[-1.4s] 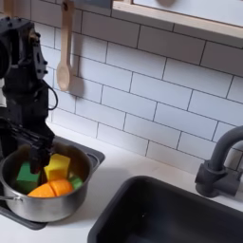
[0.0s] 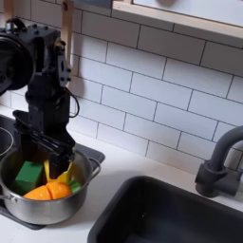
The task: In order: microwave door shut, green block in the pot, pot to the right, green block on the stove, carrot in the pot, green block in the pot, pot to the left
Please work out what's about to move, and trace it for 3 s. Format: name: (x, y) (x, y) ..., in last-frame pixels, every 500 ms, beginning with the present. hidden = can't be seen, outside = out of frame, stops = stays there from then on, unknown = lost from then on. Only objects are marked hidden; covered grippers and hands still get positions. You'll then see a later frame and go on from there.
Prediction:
steel pot: (46, 185) (46, 182) (43, 177) (35, 168) (28, 159) (17, 155) (5, 147)
green block: (29, 177) (28, 176) (25, 172) (17, 164) (9, 156) (2, 153) hidden
yellow block: (58, 172) (55, 169) (49, 165) (38, 156) (27, 147) (16, 144) hidden
orange toy carrot: (52, 191) (53, 189) (51, 184) (45, 173) (39, 162) (28, 158) (16, 149)
gripper: (42, 158) (41, 160) (39, 153) (33, 143) (14, 141) (1, 138) outside

